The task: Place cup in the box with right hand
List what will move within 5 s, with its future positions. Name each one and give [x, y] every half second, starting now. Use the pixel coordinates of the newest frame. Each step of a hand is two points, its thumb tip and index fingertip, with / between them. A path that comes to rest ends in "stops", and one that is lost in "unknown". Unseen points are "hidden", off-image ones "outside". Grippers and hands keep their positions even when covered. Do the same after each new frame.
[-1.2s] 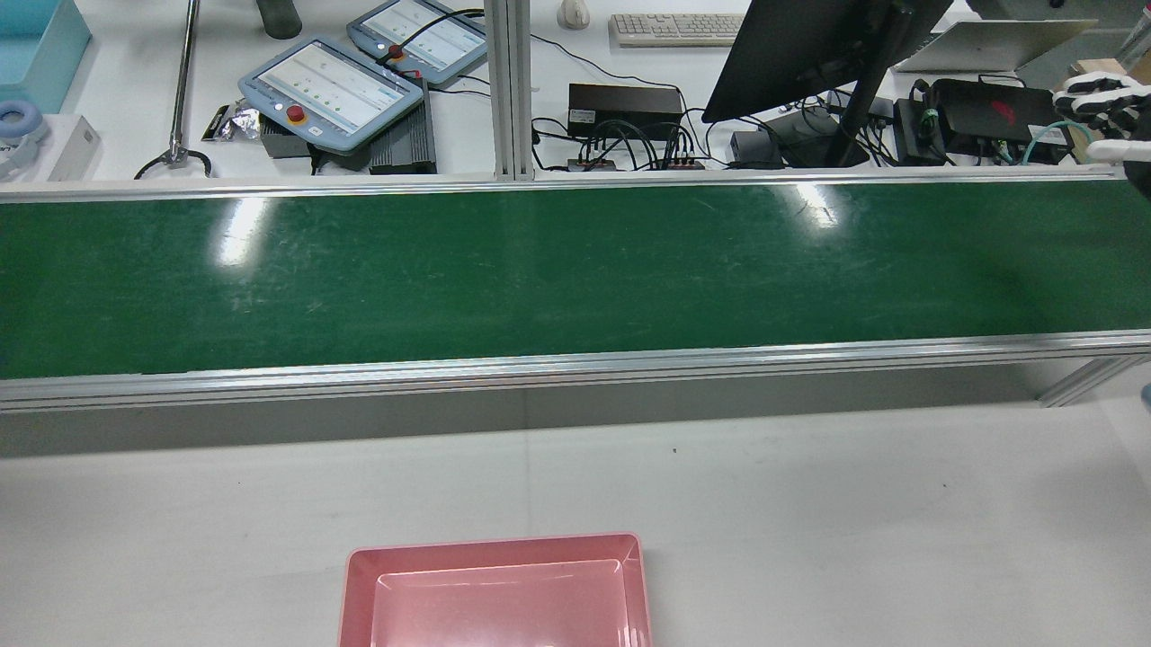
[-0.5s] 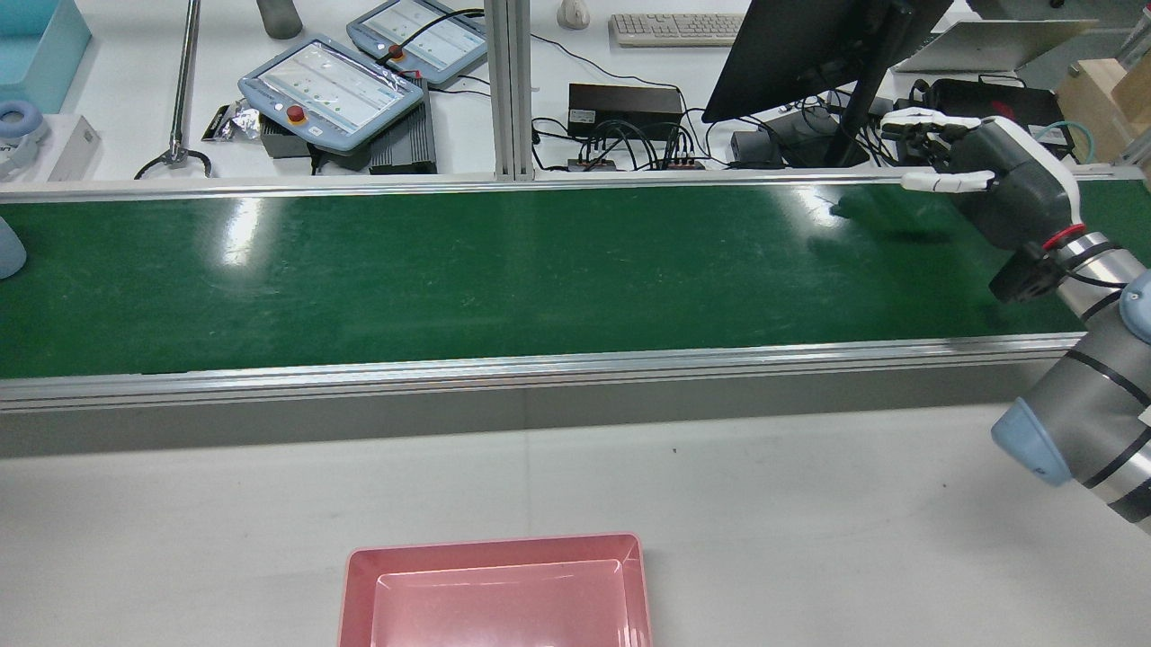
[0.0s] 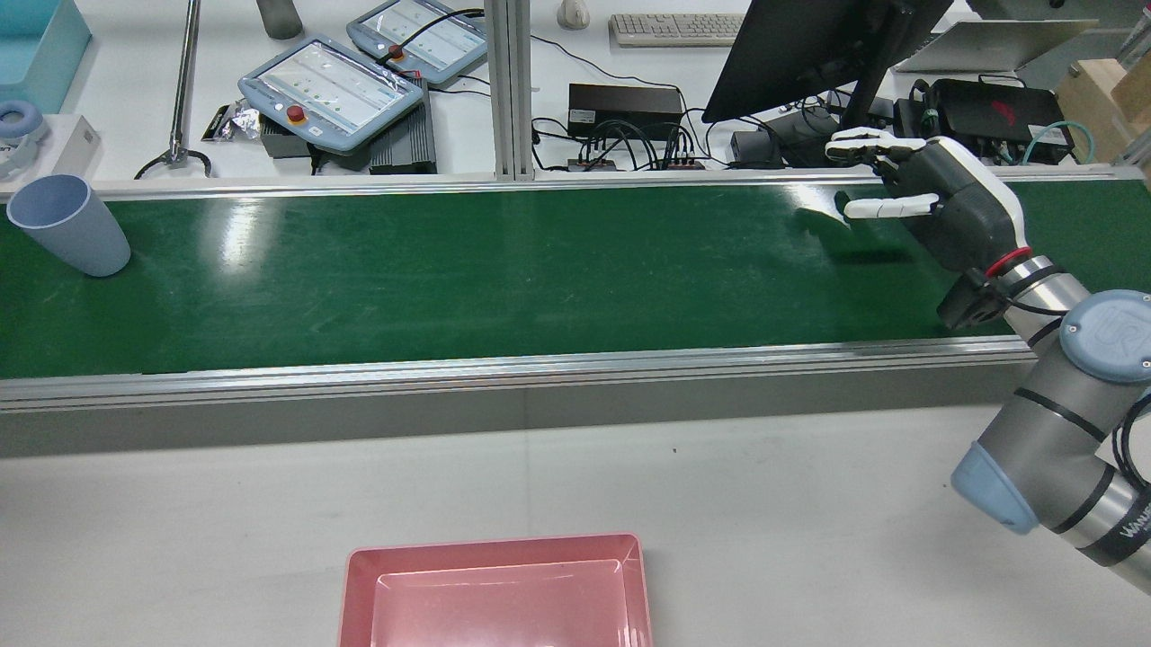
blue plastic cup: [72, 225] [186, 221] [300, 217] [415, 213] [533, 210] [638, 208] [707, 204] [777, 200] [795, 228] [706, 324] [617, 420]
right five-fingered robot hand: [847, 208]/[827, 147] [836, 209]/[815, 147] [826, 210]/[804, 147] [815, 211]/[792, 147] [805, 217]/[784, 151] [790, 236]/[770, 167] [793, 238]/[778, 169] [796, 240]/[787, 171] [770, 274]/[761, 202] [683, 378]/[663, 293] [595, 482]/[564, 385]

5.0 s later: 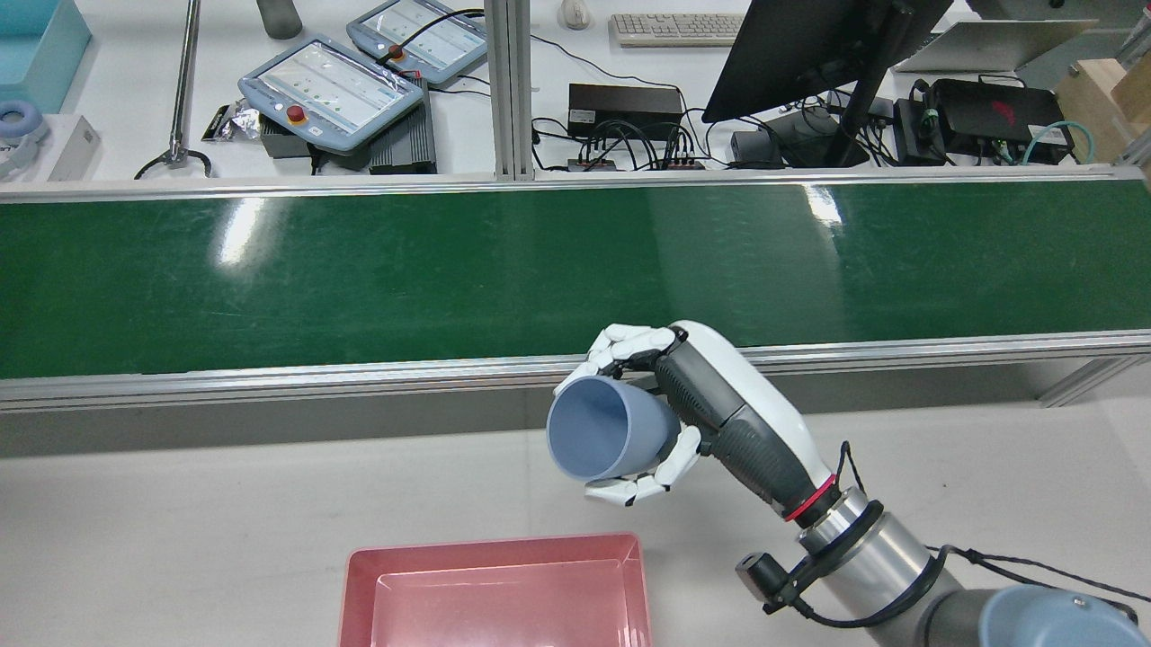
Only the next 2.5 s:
blue plastic cup: [610, 428] [547, 559] [526, 570] [536, 632] hidden hidden
right five-fingered robot hand: [588, 491]/[556, 392] [543, 624]/[486, 515] [508, 633]/[461, 521] [538, 645]/[459, 516] [640, 533]/[567, 397] [872, 327]/[798, 218]

